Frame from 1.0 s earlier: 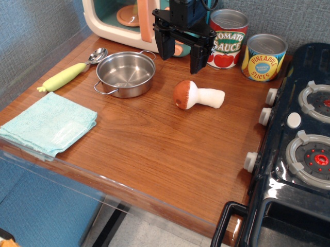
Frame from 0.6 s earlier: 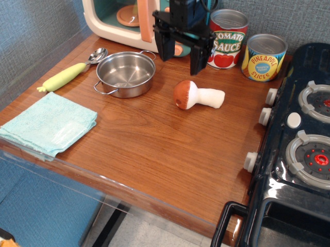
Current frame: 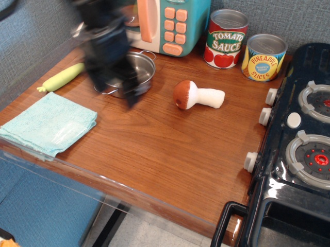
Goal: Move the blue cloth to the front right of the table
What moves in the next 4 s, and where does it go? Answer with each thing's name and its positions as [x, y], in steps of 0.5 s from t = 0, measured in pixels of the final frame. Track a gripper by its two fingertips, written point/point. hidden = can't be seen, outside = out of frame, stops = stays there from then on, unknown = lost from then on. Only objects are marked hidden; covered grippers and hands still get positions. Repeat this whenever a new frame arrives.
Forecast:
light blue cloth: [48, 125] [47, 123] [39, 115] [46, 117] [96, 118] [171, 143] [195, 177] [187, 181] [191, 182]
small steel pot: [126, 74] [126, 74] [126, 74] [126, 74] [127, 74] [138, 70] stops
toy mushroom: [198, 96] [198, 96] [198, 96] [198, 96] [198, 96] [206, 94] [210, 92] hidden hidden
black robot gripper: [101, 92]/[131, 107] [30, 132]/[60, 146] [19, 126]/[44, 140] [29, 127]/[56, 141] [82, 127]/[112, 141] [158, 152]/[189, 169] [183, 192]/[219, 214] [164, 182]/[207, 207] [155, 165]/[203, 196]

